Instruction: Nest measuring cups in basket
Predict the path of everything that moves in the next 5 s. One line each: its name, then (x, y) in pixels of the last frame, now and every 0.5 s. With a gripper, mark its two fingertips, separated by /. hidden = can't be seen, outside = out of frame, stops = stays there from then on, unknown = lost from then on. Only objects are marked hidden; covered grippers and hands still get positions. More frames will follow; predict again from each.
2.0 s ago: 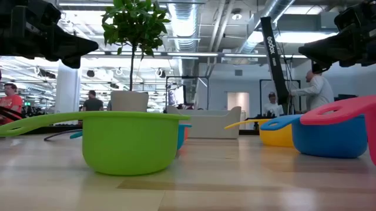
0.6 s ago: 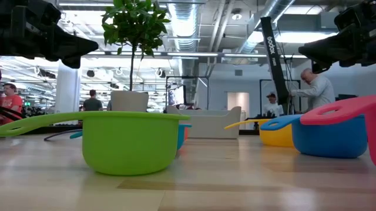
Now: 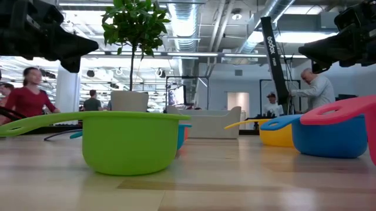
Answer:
robot's left gripper: (97, 48)/(97, 47) (99, 49)/(99, 49) (96, 7)/(96, 6) outside outside outside (217, 24)/(219, 10) (263, 46)/(268, 31) (288, 82)/(303, 68) (277, 102)/(294, 94) (274, 110)/(292, 102)
robot's right gripper: (304, 47)/(298, 52) (304, 46)/(298, 51) (304, 2)/(299, 10) outside/(283, 7) outside (286, 1)/(282, 12) (325, 38)/(315, 55) outside/(373, 80) outside outside outside

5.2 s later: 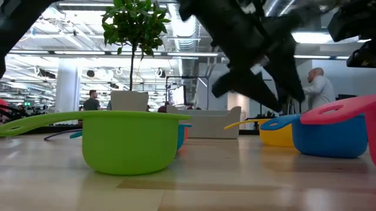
blue measuring cup: (324, 134) (329, 135) (327, 132) (336, 93) (349, 46) (355, 10) (343, 13) (338, 13) (343, 87) (347, 109) (351, 113)
pink measuring cup: (356, 118) (356, 118) (356, 118) (356, 118) (356, 118) (356, 118) (356, 118) (356, 118) (356, 132) (356, 133) (356, 128)
robot's left gripper: (283, 111)/(302, 103) (291, 124)/(310, 117) (301, 120)/(302, 119) (307, 87)/(308, 87) (322, 24)/(322, 24) outside outside outside (375, 22)/outside (347, 44)/(356, 37) (203, 5)/(204, 4)

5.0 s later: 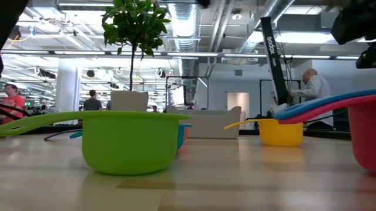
yellow measuring cup: (278, 131) (278, 131) (278, 131) (278, 131) (278, 131) (278, 131) (283, 114) (304, 37) (359, 5) (354, 20) (351, 50)
robot's left gripper: (203, 5)/(204, 4) (123, 33)/(123, 33) (128, 65)/(128, 65) (170, 55)/(171, 52) (168, 59)/(169, 56) (169, 57)/(170, 54) (168, 58)/(169, 55) (161, 66)/(161, 63) stops
robot's right gripper: outside (296, 35)/(290, 52) (244, 56)/(246, 65) (264, 103)/(270, 108) (276, 118)/(281, 120) (281, 126)/(285, 126) (290, 123)/(291, 123) (315, 29)/(315, 30) outside outside outside

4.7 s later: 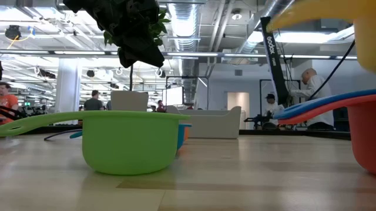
yellow measuring cup: (354, 25) (349, 66) (348, 97) (348, 106) stops
green measuring cup: (119, 139) (119, 139) (119, 139) (119, 139) (119, 139) (119, 139) (119, 139) (119, 139) (118, 138) (136, 119) (203, 57)
robot's left gripper: (162, 65)/(163, 62) (163, 64)/(163, 61) (162, 64)/(162, 60) (131, 61)/(130, 55) (142, 66)/(147, 42) (143, 91)/(152, 82) (123, 117)/(130, 113) (125, 129)/(132, 128) (124, 130)/(125, 130) (133, 109)/(133, 109) (195, 42)/(195, 42)
robot's right gripper: outside outside outside (275, 62)/(282, 73) (355, 73)/(345, 74) (366, 65)/(352, 65) outside/(363, 61) outside/(365, 61) outside/(367, 61) (336, 61)/(328, 60) (312, 24)/(314, 28)

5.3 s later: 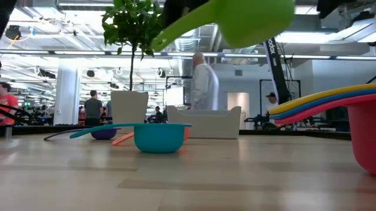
green measuring cup: (244, 20) (279, 4) (271, 7) (276, 85) (283, 92) (283, 93) (282, 98) (298, 135) (310, 139) stops
robot's left gripper: (233, 27)/(233, 27) outside outside (258, 84)/(258, 84) (268, 86)/(268, 86) (267, 90)/(269, 89) (264, 93)/(265, 92) (267, 118)/(270, 117) (196, 60)/(198, 57) (103, 21)/(99, 18) (92, 37)/(89, 34)
robot's right gripper: (319, 11)/(322, 19) outside/(320, 2) outside outside outside outside outside outside outside (353, 15)/(349, 27) (303, 72)/(305, 79)

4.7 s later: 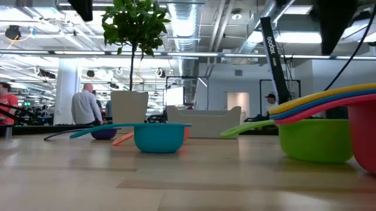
green measuring cup: (310, 139) (310, 139) (309, 139) (310, 137) (320, 77) (341, 6) (355, 26) (354, 50) (353, 56) (354, 53) (355, 51)
robot's left gripper: (89, 23)/(85, 18) (92, 39)/(89, 35) (93, 38)/(90, 34) (93, 38)/(89, 34) (84, 44)/(79, 42) stops
robot's right gripper: (326, 49)/(327, 56) (310, 94)/(311, 98) (310, 138)/(309, 133) (300, 133)/(301, 133) (329, 68)/(329, 69) outside outside outside outside outside outside

